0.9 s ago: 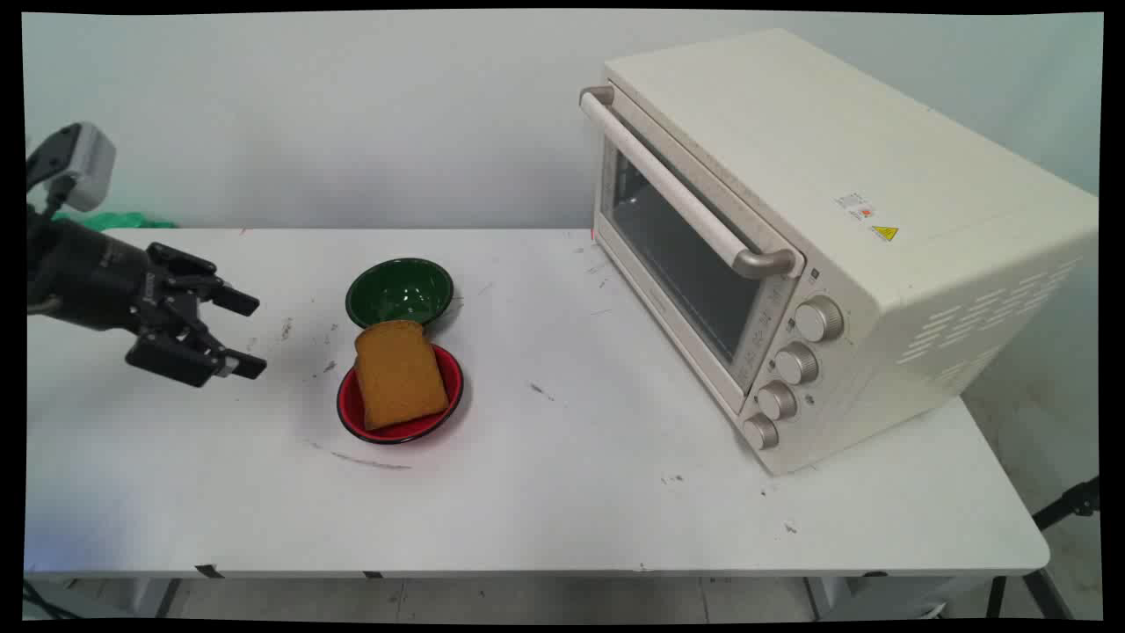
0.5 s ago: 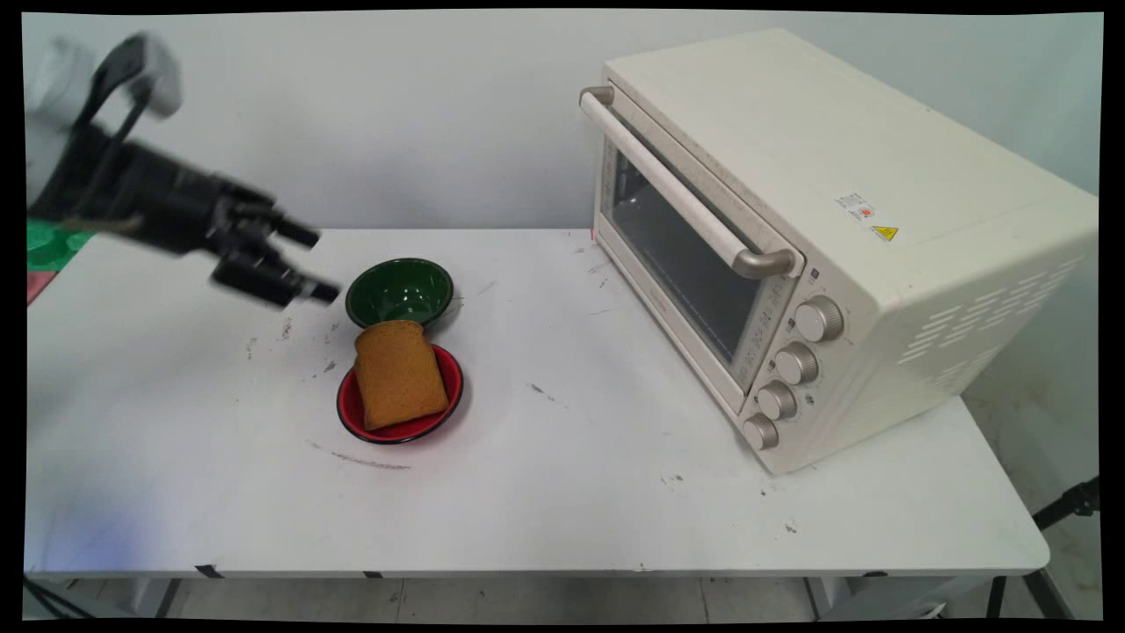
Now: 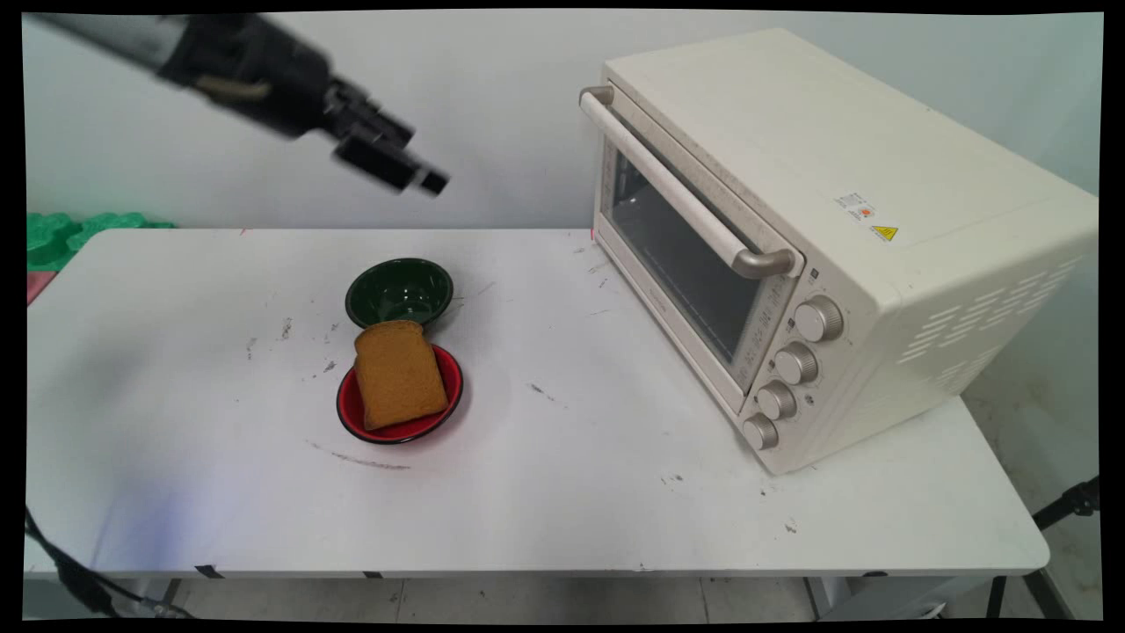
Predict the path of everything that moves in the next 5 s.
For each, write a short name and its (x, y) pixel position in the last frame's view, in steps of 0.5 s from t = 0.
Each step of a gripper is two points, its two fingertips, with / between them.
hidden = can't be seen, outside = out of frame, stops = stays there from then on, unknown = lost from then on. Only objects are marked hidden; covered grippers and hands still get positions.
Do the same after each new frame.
toaster oven glass door with handle: (682, 239) (682, 239) (682, 239) (682, 239) (682, 239) (679, 240) (673, 244) (664, 248) (645, 260) (621, 277) (596, 295)
black robot gripper: (443, 185)/(422, 165) (552, 115)/(542, 104) (598, 121)/(586, 109) (640, 131)/(625, 118) (645, 138)/(630, 123) (646, 143)/(632, 127) (643, 153)/(629, 136) (630, 167)/(615, 151) (592, 192)/(578, 176) (551, 222)/(539, 206) (512, 257)/(501, 243)

